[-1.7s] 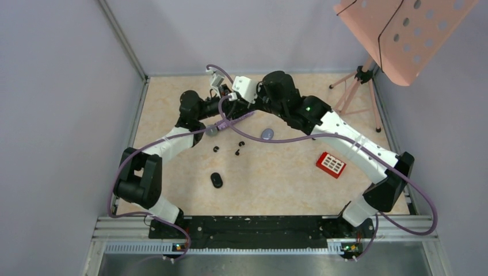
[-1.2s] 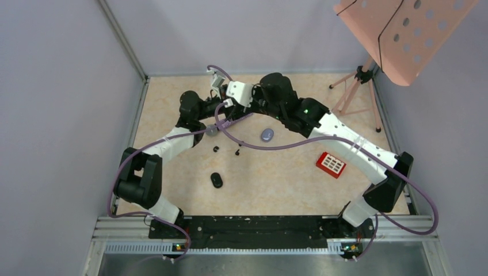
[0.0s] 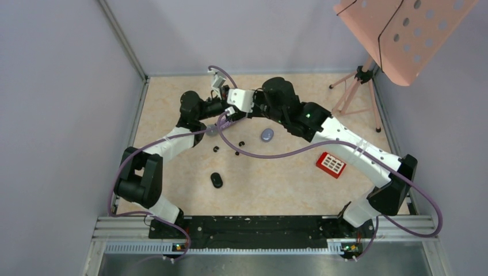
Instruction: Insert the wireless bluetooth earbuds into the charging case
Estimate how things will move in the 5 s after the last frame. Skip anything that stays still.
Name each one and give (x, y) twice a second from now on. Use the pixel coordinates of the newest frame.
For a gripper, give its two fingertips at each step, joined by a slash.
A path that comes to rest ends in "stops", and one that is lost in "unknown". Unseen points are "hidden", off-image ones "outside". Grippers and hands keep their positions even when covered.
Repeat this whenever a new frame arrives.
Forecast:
black open charging case: hidden hidden hidden hidden (255, 104) (239, 100) (211, 97) (197, 97) (195, 99) stops
robot's left gripper: (256, 106)/(257, 109) (256, 107)/(257, 110) (256, 107)/(257, 111) (257, 110)/(258, 113) (257, 108)/(257, 112) (234, 101)/(236, 103) (204, 100)/(207, 100) (194, 102)/(198, 103) (193, 104)/(197, 104) stops
robot's right gripper: (255, 98)/(255, 97) (254, 99)/(254, 98) (255, 101)/(256, 100) (255, 107)/(256, 102) (256, 115)/(256, 104) (273, 109)/(276, 104) (255, 146)/(256, 143) (243, 148)/(242, 144) (240, 150)/(238, 145) (237, 152)/(235, 148) (235, 155)/(233, 151)

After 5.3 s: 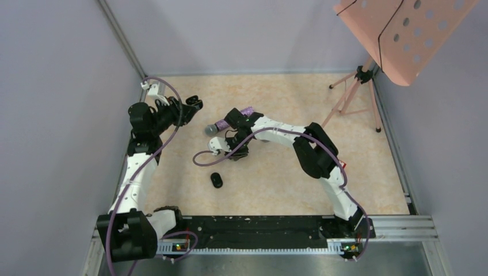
black open charging case: (194, 102) (195, 103) (195, 103) (196, 103) (199, 103) (206, 101) stops
black stemmed earbud: hidden hidden (234, 159) (235, 158) (247, 157) (253, 157) stops
robot's left gripper: (194, 107)/(198, 107) (194, 107)/(198, 107) (194, 108)/(198, 108) (194, 108)/(198, 108) (198, 108)/(202, 108) (206, 105)/(209, 106) stops
robot's right gripper: (235, 161)/(232, 156) (238, 163)/(236, 160) (228, 160)/(228, 155) (230, 158)/(230, 156) (235, 149)/(235, 148) (246, 134)/(246, 133) (250, 156)/(251, 149) stops

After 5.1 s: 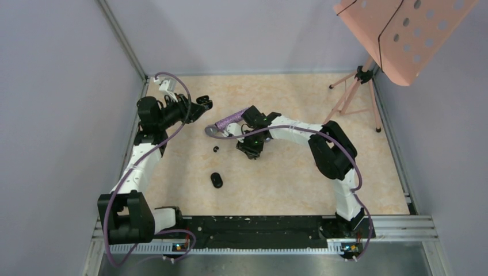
black stemmed earbud: (254, 158) (255, 157) (256, 157) (257, 156) (257, 156) (257, 156) (257, 156) (257, 156) (257, 156) (264, 143) hidden
robot's left gripper: (204, 106)/(207, 107) (204, 107)/(207, 107) (204, 106)/(208, 107) (205, 107)/(208, 107) (205, 109)/(208, 109) (205, 112)/(209, 112) (205, 112)/(208, 112) (205, 112)/(208, 112) (205, 112)/(208, 112) (211, 113)/(214, 114) (238, 118)/(240, 120)
robot's right gripper: (250, 158)/(251, 152) (251, 156)/(252, 153) (253, 155)/(253, 153) (253, 152)/(255, 147) (262, 151)/(268, 147) (258, 159)/(263, 157) (257, 158)/(261, 156) (258, 157)/(261, 156) (259, 157)/(260, 156) (266, 140)/(266, 139) (262, 103)/(262, 103)

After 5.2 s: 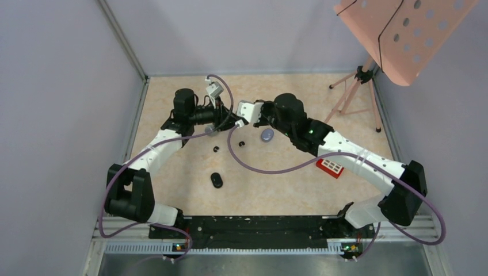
black open charging case: hidden hidden (226, 111) (214, 111) (211, 110) (211, 109) (210, 109) (212, 109) (219, 106) (232, 97) (232, 91)
black stemmed earbud: hidden hidden (262, 125) (262, 125) (262, 125) (262, 125) (262, 125) (261, 124) (257, 113) (246, 87) (239, 84)
robot's left gripper: (241, 119)/(243, 122) (243, 118)/(244, 120) (219, 112)/(222, 113) (212, 115)/(215, 116) (210, 114)/(214, 115) (209, 113)/(213, 114) (209, 113)/(213, 114) (209, 113)/(213, 114) (216, 111)/(218, 113) (231, 100)/(232, 103) (231, 95)/(233, 99)
robot's right gripper: (260, 101)/(260, 101) (259, 97)/(259, 96) (275, 102)/(277, 99) (261, 120)/(267, 116) (259, 126)/(266, 122) (259, 125)/(265, 122) (258, 126)/(262, 123) (259, 125)/(262, 124) (257, 105)/(258, 104) (242, 83)/(242, 81) (237, 78)/(238, 76)

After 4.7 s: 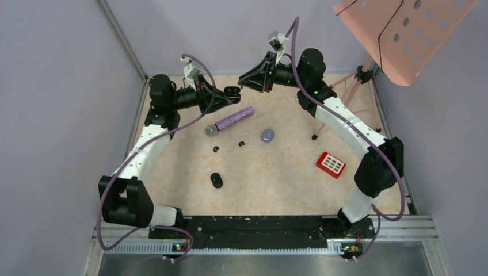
robot's left gripper: (231, 97)/(232, 101) (231, 93)/(232, 97) (230, 90)/(232, 94) (230, 89)/(232, 92) (229, 87)/(231, 91) (229, 90)/(231, 93) (229, 88)/(231, 92) (228, 88)/(230, 92) stops
robot's right gripper: (238, 81)/(239, 79) (237, 79)/(238, 77) (236, 78)/(237, 76) (234, 78)/(235, 76) (232, 77)/(234, 75) (232, 80)/(233, 77) (232, 83)/(234, 78) (229, 85)/(233, 71) (238, 76)/(246, 70) (237, 84)/(244, 80) (233, 84)/(238, 81)

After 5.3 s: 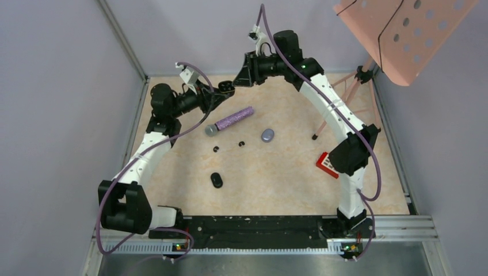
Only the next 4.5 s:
black open charging case: (226, 88) (226, 89) (226, 89) (225, 90) (225, 90) (225, 91) (226, 91) (228, 93) (233, 97) (236, 105)
robot's left gripper: (225, 91)/(228, 95) (225, 92)/(228, 95) (225, 93)/(228, 96) (224, 93)/(227, 96) (224, 94)/(228, 97) (225, 95)/(228, 98) (225, 95)/(229, 98) (228, 96)/(231, 99) (232, 102)/(234, 106) (235, 108)/(236, 113)
robot's right gripper: (232, 84)/(237, 82) (231, 86)/(235, 84) (231, 88)/(234, 86) (233, 87)/(233, 86) (232, 88)/(233, 87) (232, 91)/(234, 88) (233, 92)/(235, 90) (231, 95)/(232, 94) (240, 91)/(241, 87) (247, 102)/(246, 95)

